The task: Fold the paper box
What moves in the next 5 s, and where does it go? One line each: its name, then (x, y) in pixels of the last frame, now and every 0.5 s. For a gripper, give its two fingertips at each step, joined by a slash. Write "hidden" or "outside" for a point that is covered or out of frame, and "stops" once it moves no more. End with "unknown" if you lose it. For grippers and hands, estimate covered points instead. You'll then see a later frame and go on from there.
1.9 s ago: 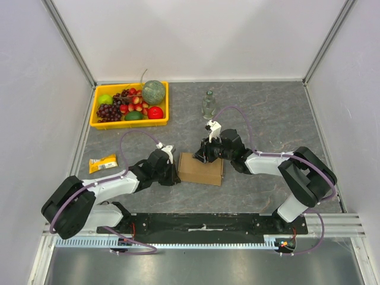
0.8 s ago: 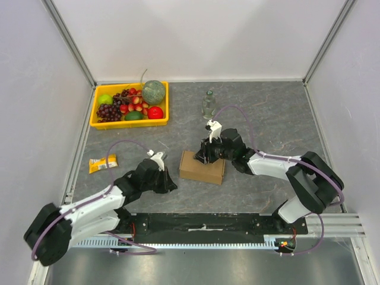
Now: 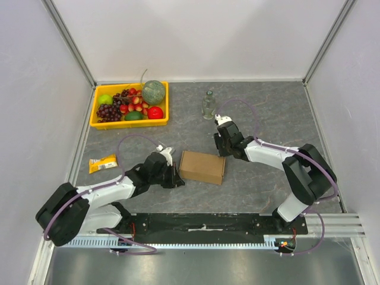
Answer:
brown cardboard box: (202, 167) (208, 169) (210, 170) (211, 170) (211, 171) (209, 172) (207, 173) (207, 173) (205, 173) (204, 175) (204, 178)
robot's left gripper: (184, 183)/(184, 183) (193, 174)/(193, 174) (188, 175)/(188, 175) (199, 191)/(199, 191) (203, 193)/(203, 193) (207, 195)/(207, 195) (191, 191)/(191, 191) (180, 142)/(180, 142) (187, 150)/(187, 150) (185, 166)/(185, 166) (182, 180)/(182, 180)
robot's right gripper: (219, 150)/(224, 149) (224, 165)/(228, 164) (230, 173)/(232, 172) (231, 180)/(231, 180) (227, 183)/(227, 183) (227, 183)/(227, 183) (239, 175)/(239, 175) (234, 184)/(234, 184) (228, 184)/(228, 184) (228, 178)/(228, 178) (227, 164)/(227, 164)

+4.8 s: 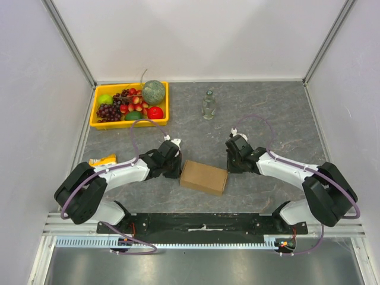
brown cardboard box: (204, 178) (205, 178) (206, 178) (206, 177) (204, 170) stops
robot's left gripper: (182, 175)/(182, 175) (183, 182)/(183, 182) (184, 185)/(184, 185) (188, 198)/(188, 198) (210, 199)/(210, 199) (207, 191)/(207, 191) (188, 192)/(188, 192) (194, 191)/(194, 191) (199, 192)/(199, 192) (191, 193)/(191, 193) (188, 175)/(188, 175)
robot's right gripper: (228, 170)/(228, 170) (229, 161)/(229, 161) (227, 170)/(227, 170) (217, 159)/(217, 159) (198, 146)/(198, 146) (222, 142)/(222, 142) (230, 175)/(230, 175) (218, 185)/(218, 185) (220, 182)/(220, 182) (227, 172)/(227, 172) (224, 171)/(224, 171)

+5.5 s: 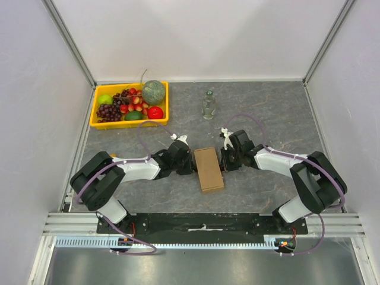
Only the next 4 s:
robot's left gripper: (196, 170)/(196, 170) (196, 166)/(196, 166) (190, 160)/(190, 160) (199, 158)/(199, 158) (184, 158)/(184, 158) (155, 152)/(173, 150) (143, 156)/(163, 153) (138, 158)/(156, 154) (134, 157)/(153, 153)
robot's right gripper: (219, 170)/(219, 170) (224, 171)/(224, 171) (227, 162)/(227, 162) (224, 163)/(224, 163) (232, 160)/(232, 160) (236, 143)/(255, 145) (240, 137)/(258, 142) (244, 133)/(263, 137) (244, 127)/(263, 129)

